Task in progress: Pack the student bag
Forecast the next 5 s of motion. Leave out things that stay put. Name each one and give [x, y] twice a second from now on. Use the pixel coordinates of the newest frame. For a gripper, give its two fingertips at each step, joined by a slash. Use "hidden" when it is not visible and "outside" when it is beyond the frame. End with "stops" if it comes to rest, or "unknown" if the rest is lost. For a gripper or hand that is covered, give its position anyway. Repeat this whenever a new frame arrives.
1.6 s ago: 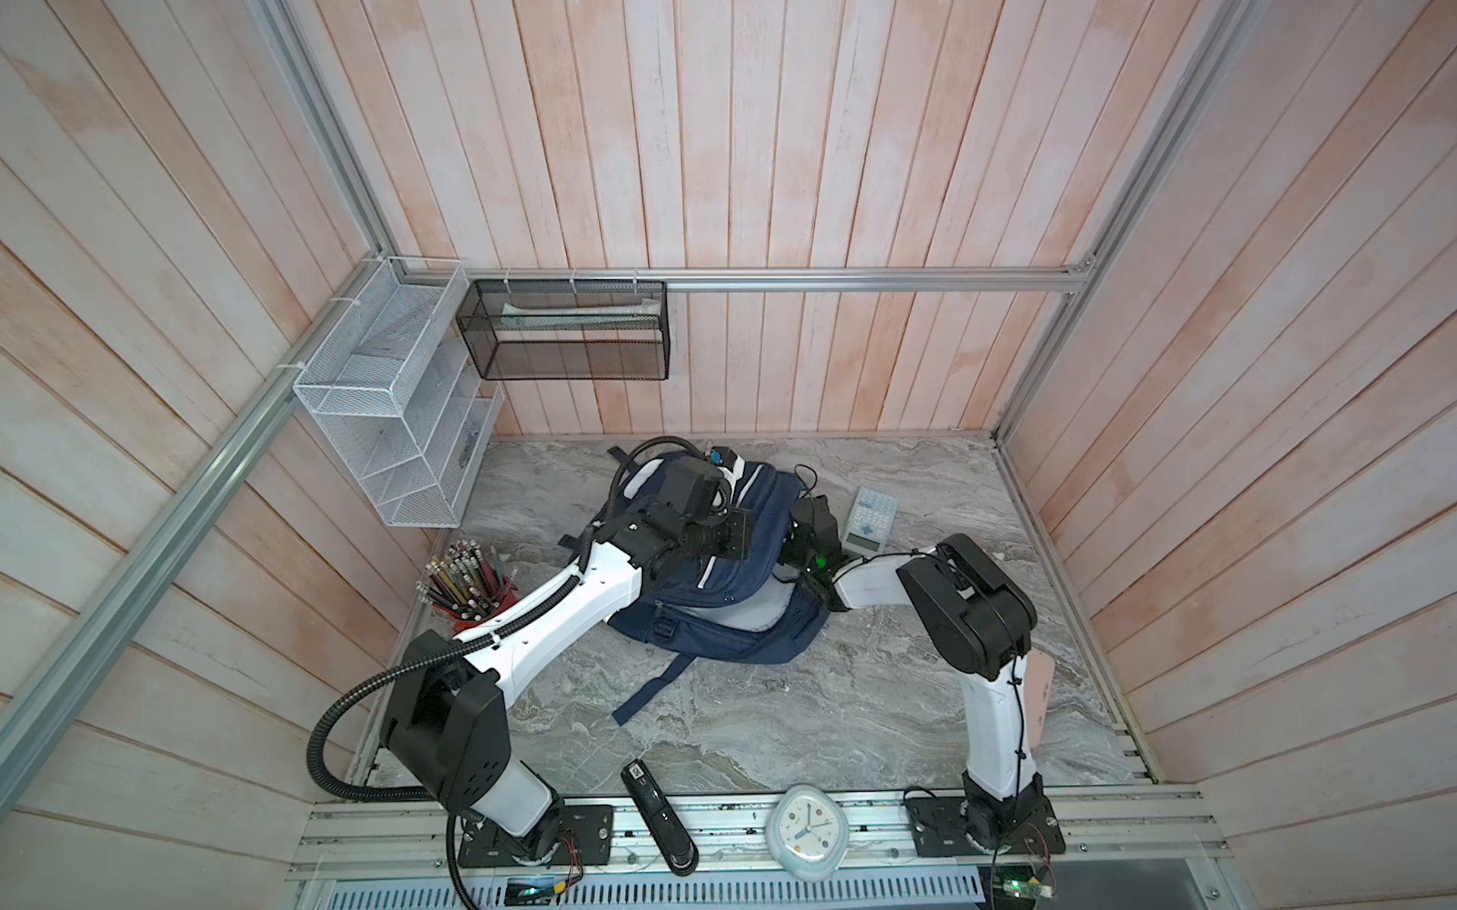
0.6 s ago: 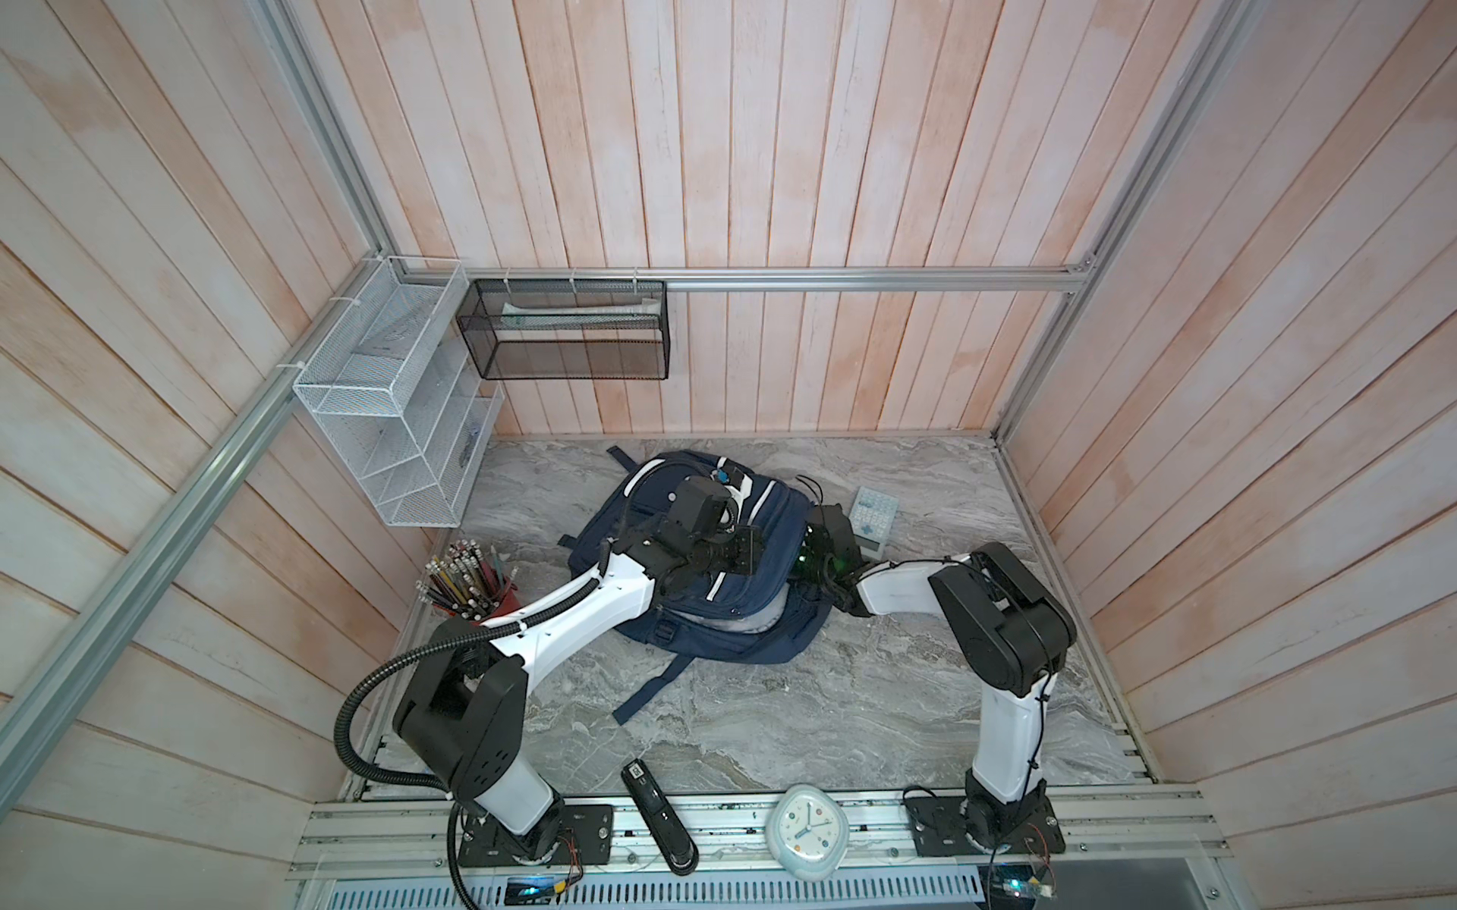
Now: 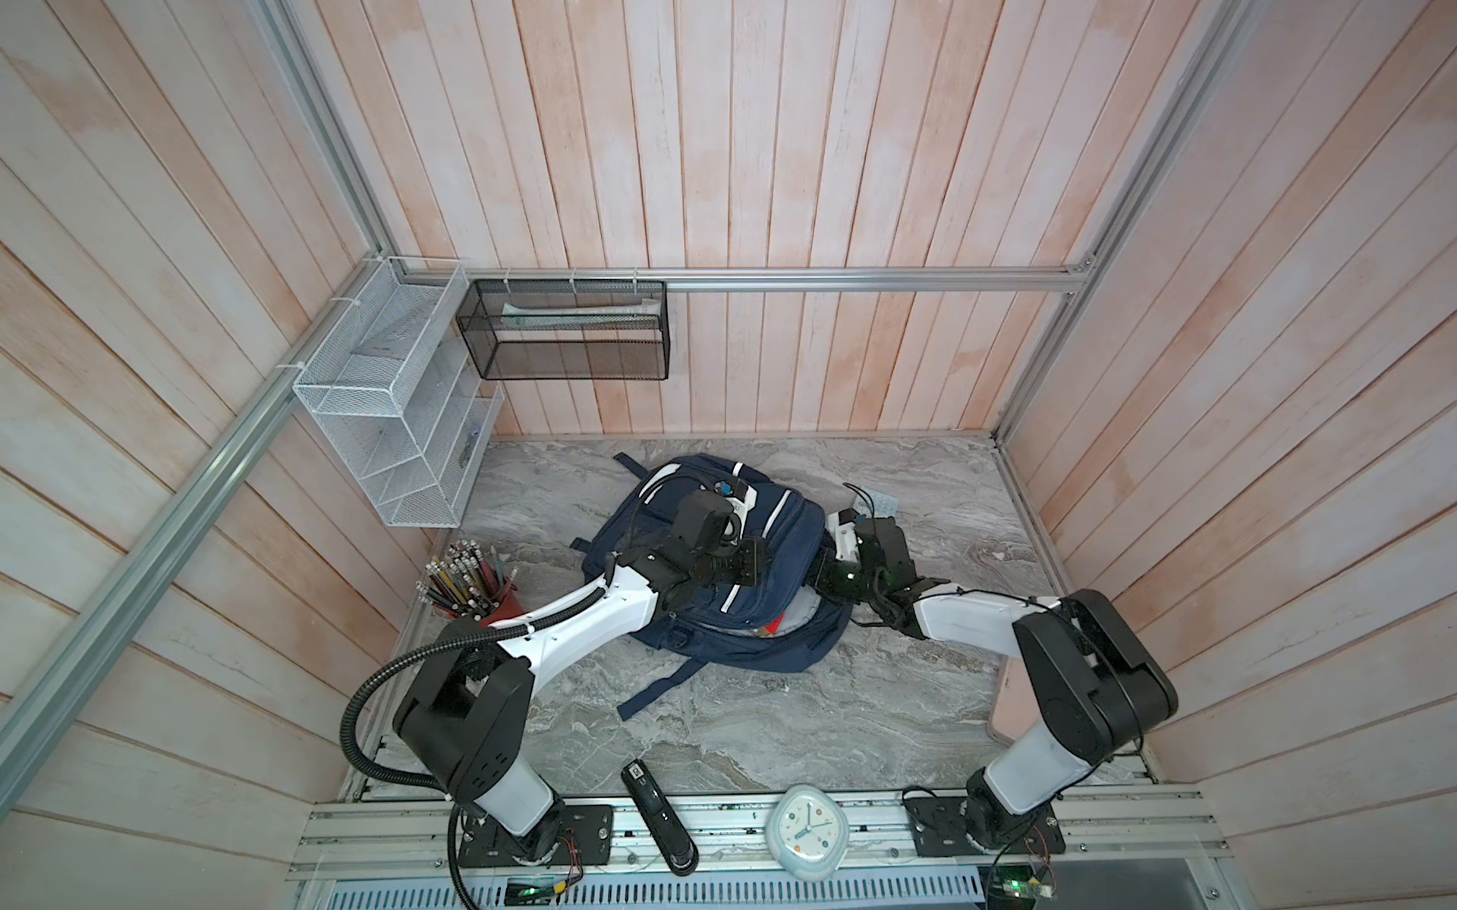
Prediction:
robot's left gripper: [769, 554]/[770, 554] [769, 554]/[769, 554] [719, 534]/[761, 536] [572, 644]/[624, 617] [502, 741]/[525, 672] [460, 719]/[487, 649] [450, 692]/[470, 626] [447, 729]/[451, 674] [452, 754]/[441, 703] [461, 770]/[446, 728] [449, 775]/[435, 738]
robot's right gripper: [779, 562]/[803, 576] [807, 573]/[826, 579] [798, 553]/[833, 542] [724, 540]/[753, 519] [741, 566]/[770, 548] [740, 568]/[769, 552] [737, 576]/[766, 562] [737, 583]/[765, 569] stops

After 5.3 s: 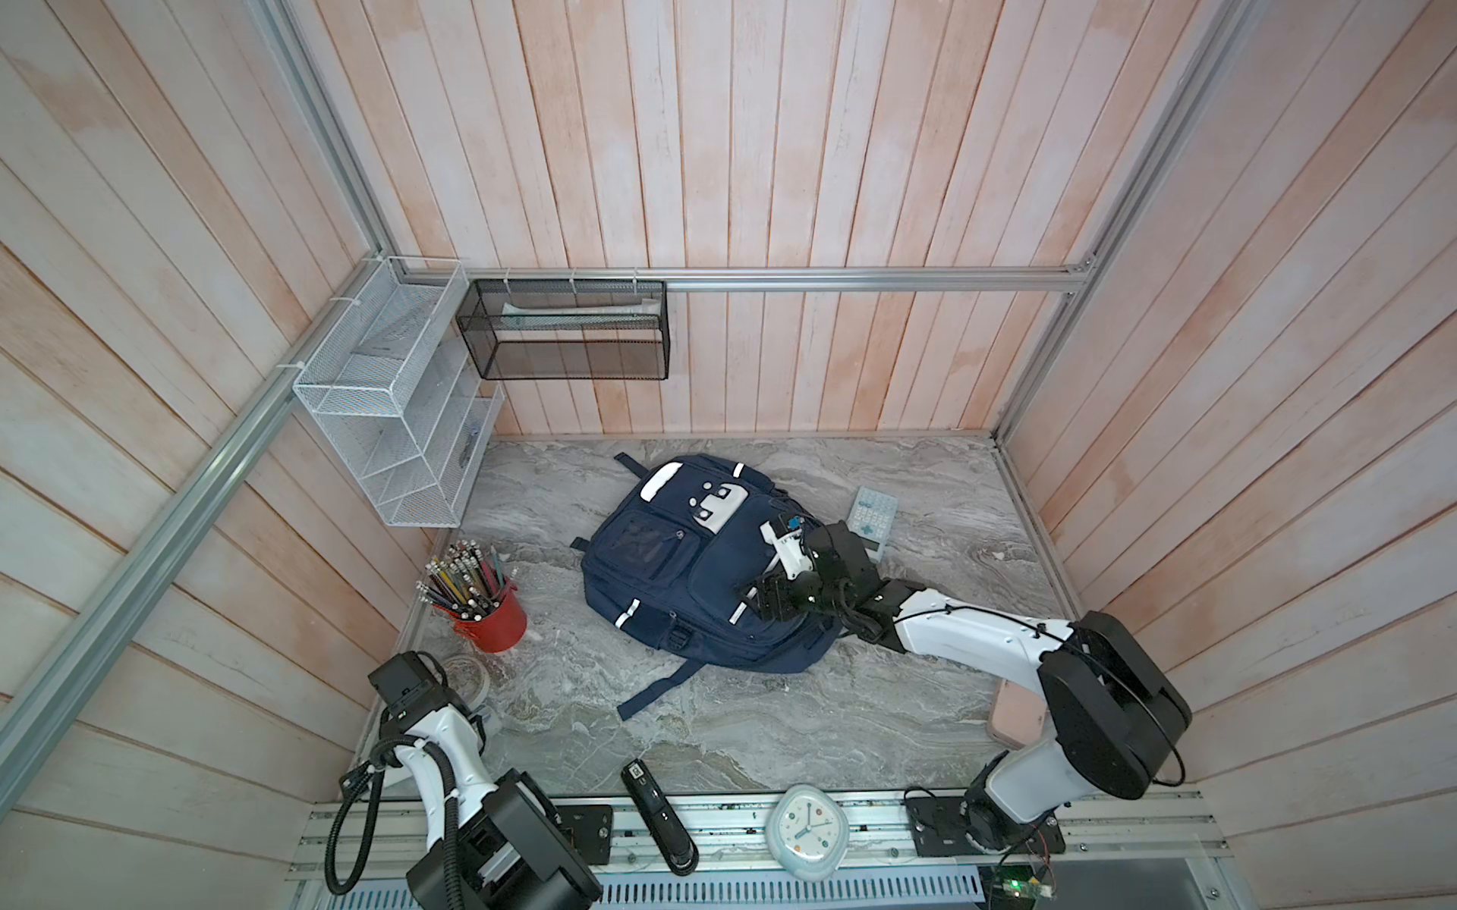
small clear plastic case: [530, 708] [530, 708] [530, 708] hidden hidden hidden [571, 687] [568, 685] [582, 680] [682, 633] [811, 571]
robot's left gripper: [449, 770]/[437, 736] [445, 752]/[439, 728] [484, 732]/[482, 707] [559, 708]/[561, 684] [557, 704]/[566, 646] [573, 615]/[608, 570] [554, 499]/[613, 485] [581, 497]/[636, 489] [591, 503]/[645, 496] [605, 487]/[659, 484] [728, 525]/[777, 537]
robot's right gripper: [735, 592]/[763, 579] [735, 592]/[763, 579] [735, 591]/[763, 578] [735, 591]/[763, 578] [732, 593]/[762, 577] [685, 631]/[712, 595] [608, 715]/[625, 657] [579, 712]/[592, 661] [581, 696]/[587, 670] [651, 656]/[663, 632] [808, 592]/[829, 584]

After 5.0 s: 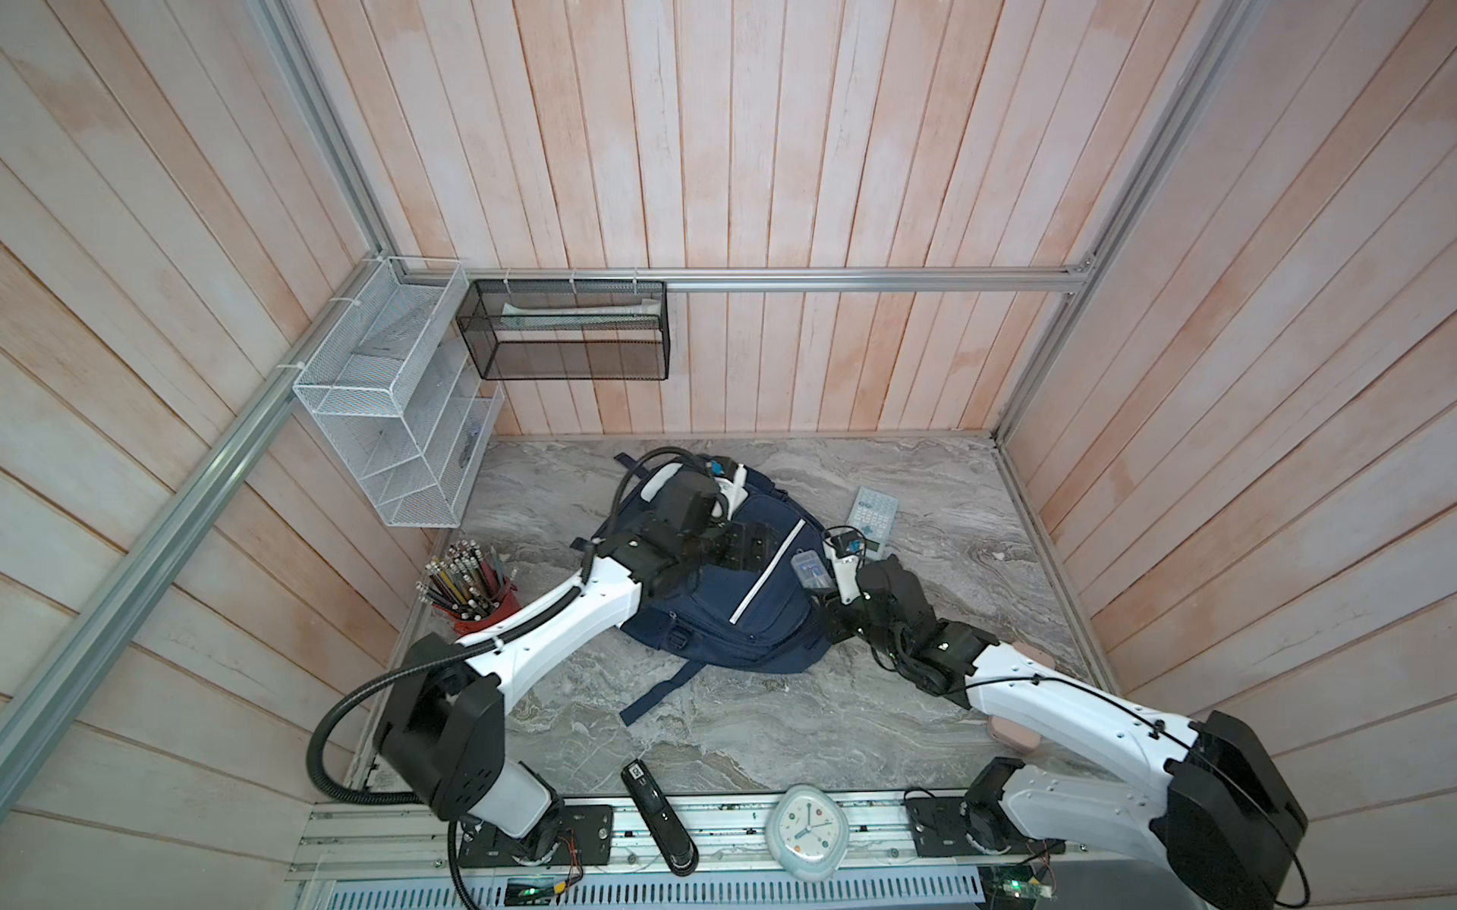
small clear plastic case: [811, 571] [890, 562] [890, 569] hidden [890, 569] hidden hidden hidden hidden hidden hidden
robot's left gripper: [728, 525]/[777, 537] [788, 556]/[828, 584] [794, 566]/[795, 566] [761, 512]/[762, 512] [772, 525]/[773, 525] [765, 562]/[794, 564] [658, 594]/[690, 578] [653, 594]/[659, 588] stops
robot's right gripper: [808, 592]/[829, 584] [876, 585]/[898, 587] [855, 599]/[874, 600] [782, 573]/[799, 573] [743, 570]/[770, 574] [810, 619]/[836, 621] [730, 650]/[759, 641] [691, 657]/[714, 646] [661, 623]/[680, 614] [679, 619]/[680, 619] [733, 639]/[735, 639]

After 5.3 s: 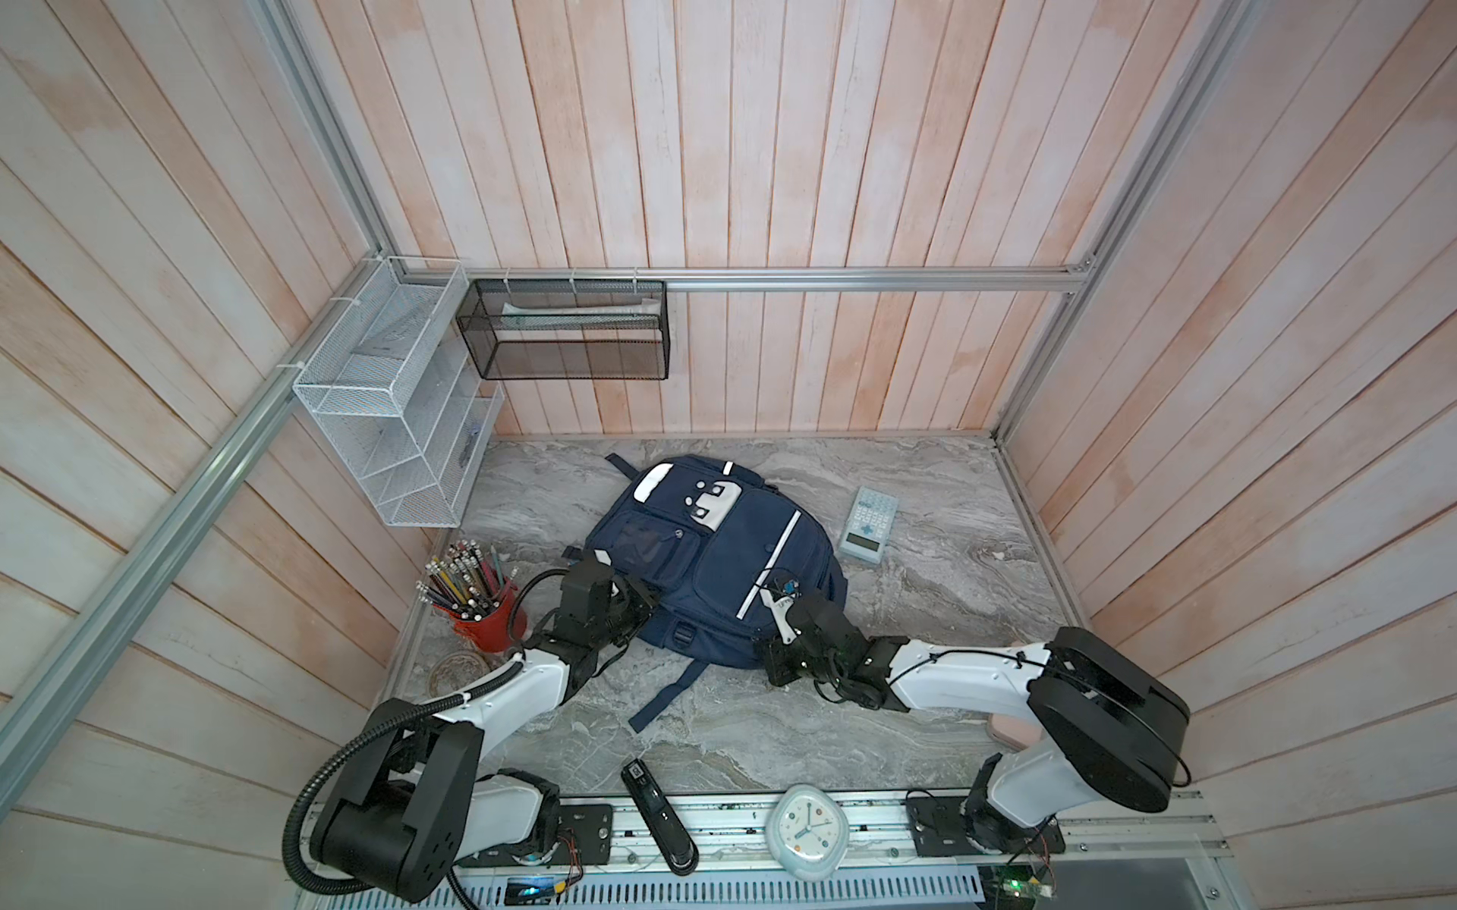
robot's left gripper: [660, 592]/[661, 591] [661, 589]/[662, 589] [651, 571]/[652, 571] [619, 559]/[645, 536] [675, 622]/[687, 608] [674, 609]/[675, 607] [670, 605]/[672, 604] [673, 588]/[675, 587] [665, 551]/[705, 538] [700, 612]/[711, 605] [680, 595]/[681, 594]
robot's right gripper: [755, 649]/[760, 646] [753, 647]/[755, 646] [786, 638]/[788, 637] [709, 648]/[711, 647] [683, 650]/[685, 649] [682, 647]/[684, 646] [751, 646]/[752, 645] [789, 628]/[791, 628] [741, 648]/[743, 648] [721, 640]/[722, 639] [787, 599]/[789, 599]

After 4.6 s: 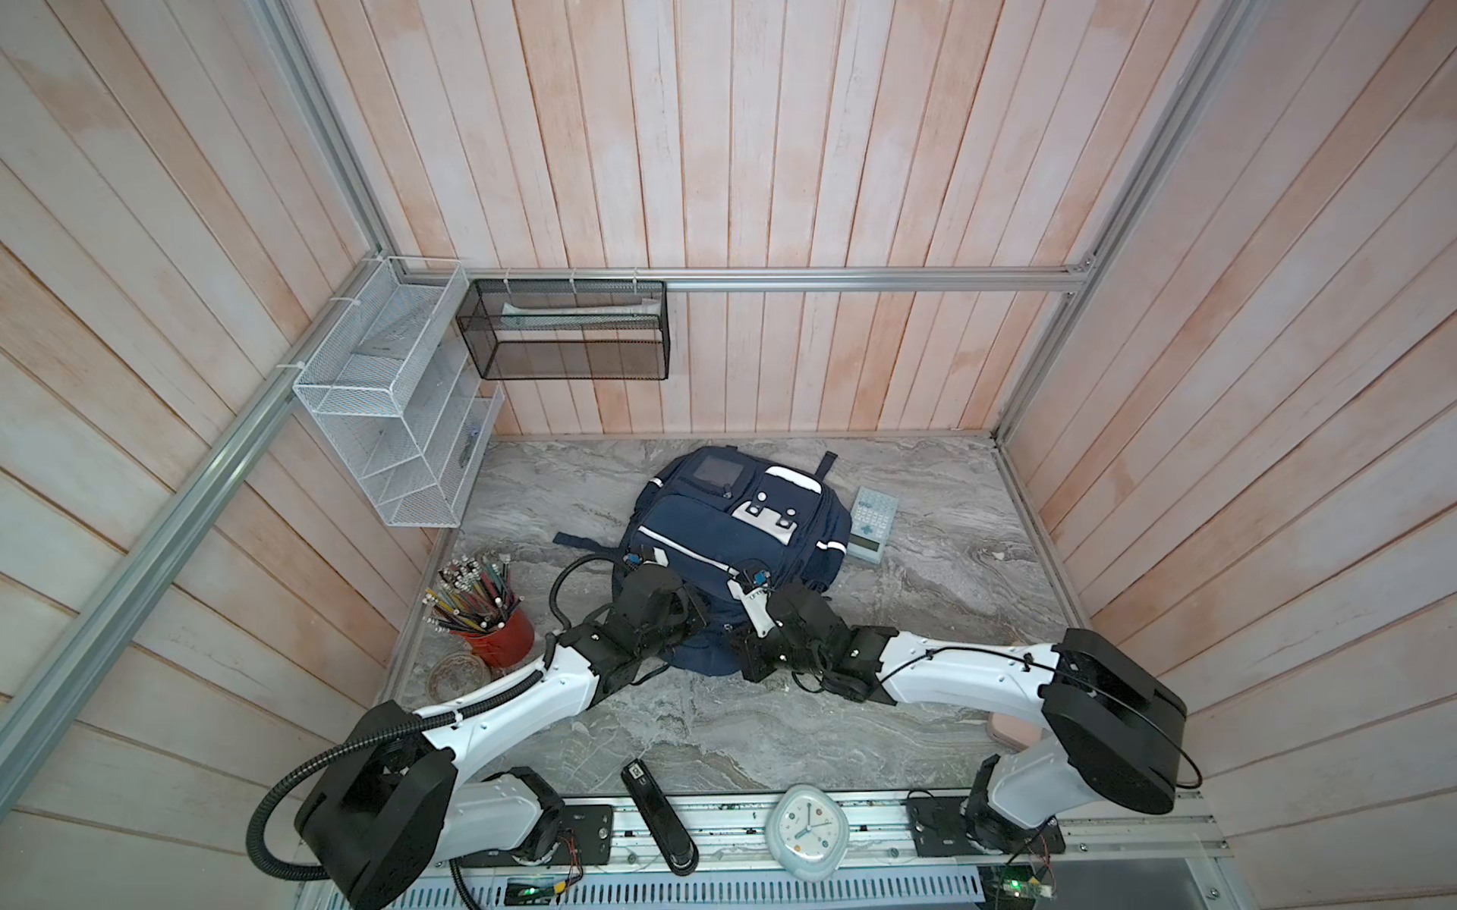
robot's left gripper: [706, 602]/[706, 602] [678, 598]/[680, 597] [672, 578]/[673, 577] [631, 543]/[667, 531] [655, 554]/[698, 539] [669, 577]/[703, 564] [679, 587]/[711, 580] [701, 600]/[723, 600] [704, 588]/[705, 588] [679, 586]/[680, 586] [665, 584]/[666, 584]
robot's right gripper: [725, 640]/[726, 639] [798, 594]/[799, 594] [795, 617]/[797, 616] [801, 616]/[839, 602] [755, 589]/[772, 554] [737, 601]/[745, 567] [728, 589]/[728, 587] [719, 588]/[720, 586] stops

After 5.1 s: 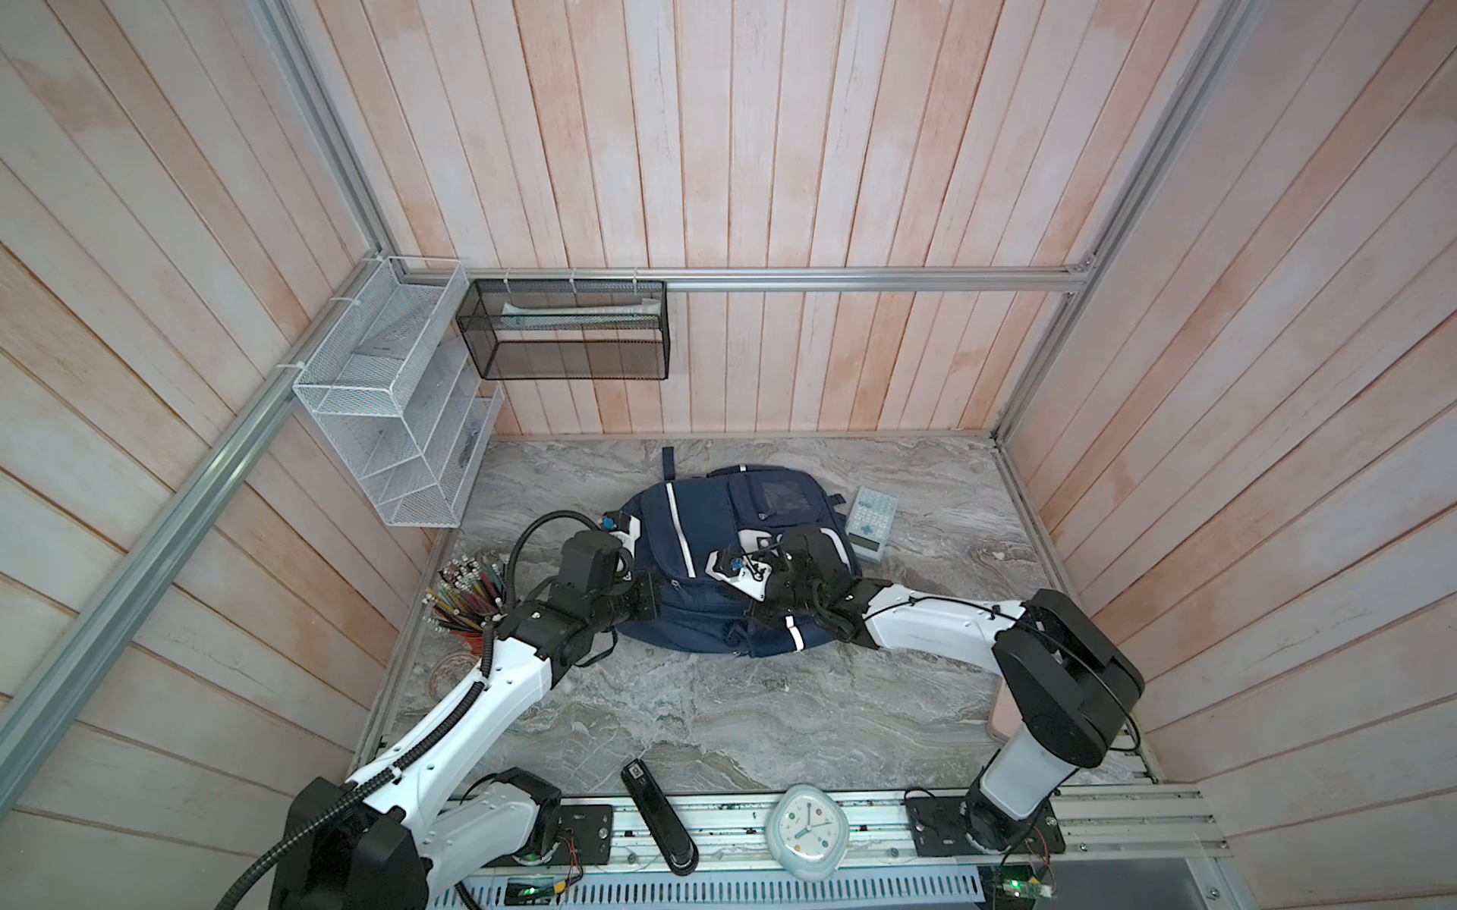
robot's left gripper: [660, 581]/[660, 581] [671, 593]/[683, 593] [690, 579]/[712, 583] [691, 593]/[707, 595] [683, 588]/[684, 588] [675, 578]/[676, 578] [712, 629]/[713, 629] [686, 616]/[688, 615] [646, 580]/[647, 580] [724, 634]/[725, 634] [720, 640]/[721, 640]
robot's right gripper: [720, 587]/[721, 585] [740, 581]/[740, 579] [736, 587]/[737, 585] [735, 588]/[736, 587] [734, 589]/[735, 587] [737, 584]/[738, 582] [730, 622]/[737, 592] [730, 612]/[730, 608] [765, 586]/[766, 582] [765, 620]/[779, 588] [745, 620]/[746, 618]

